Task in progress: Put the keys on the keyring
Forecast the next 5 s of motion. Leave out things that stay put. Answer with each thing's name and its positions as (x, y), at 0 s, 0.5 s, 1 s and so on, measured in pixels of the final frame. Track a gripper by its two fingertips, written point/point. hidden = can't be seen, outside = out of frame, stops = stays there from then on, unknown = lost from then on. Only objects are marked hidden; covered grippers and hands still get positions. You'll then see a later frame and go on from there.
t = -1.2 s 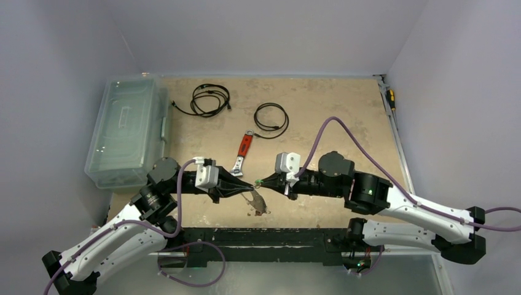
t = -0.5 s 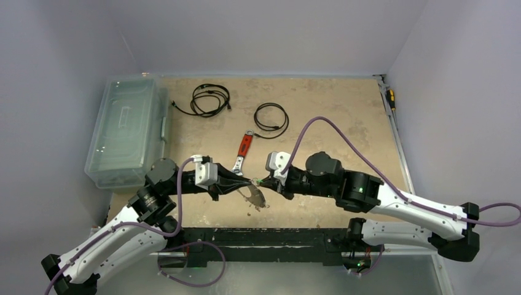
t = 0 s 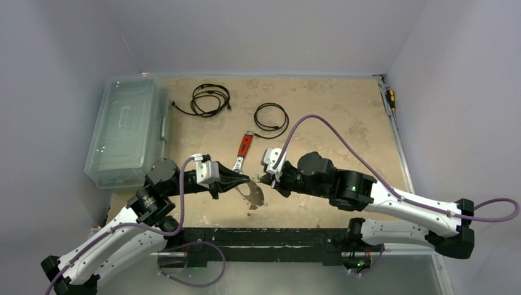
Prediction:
flat metal keyring plate: (252, 192) (257, 188) (259, 183) (241, 159) (257, 165) (267, 172) (268, 177) stops
key with green tag: (258, 178) hidden hidden hidden hidden hidden hidden (300, 189) stops
key with red tag: (253, 207) (258, 202) (259, 198) (244, 170) stops
robot's left gripper: (249, 177)/(249, 178) (249, 170)/(251, 180) (230, 144)/(245, 172) (208, 135)/(231, 157) (206, 135)/(229, 156) (207, 135)/(230, 156) (207, 135)/(230, 157) (207, 135)/(230, 157) (201, 133)/(226, 152) (197, 132)/(223, 149) (195, 131)/(222, 144)
robot's right gripper: (261, 178)/(261, 178) (268, 170)/(269, 170) (264, 161)/(264, 161) (247, 131)/(247, 131) (290, 158)/(290, 158) (291, 176)/(291, 176) (293, 188)/(300, 186) (282, 179)/(300, 175) (239, 163)/(255, 157) (232, 151)/(250, 148) (231, 152)/(250, 148)

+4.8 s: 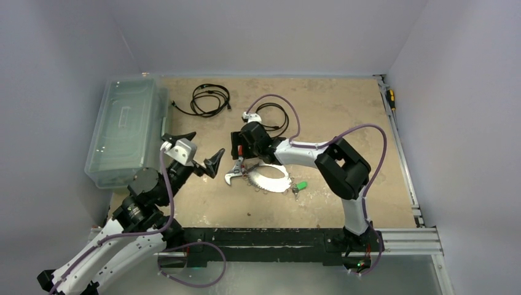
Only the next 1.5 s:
red-handled adjustable wrench: (238, 159) (233, 161) (230, 161) (227, 161)
robot's left gripper: (197, 131)/(224, 148) (195, 131)/(222, 143) (188, 131)/(216, 134) (181, 128)/(210, 130)
robot's right gripper: (233, 152)/(251, 149) (221, 154)/(237, 151) (218, 150)/(235, 142) (254, 141)/(274, 132)

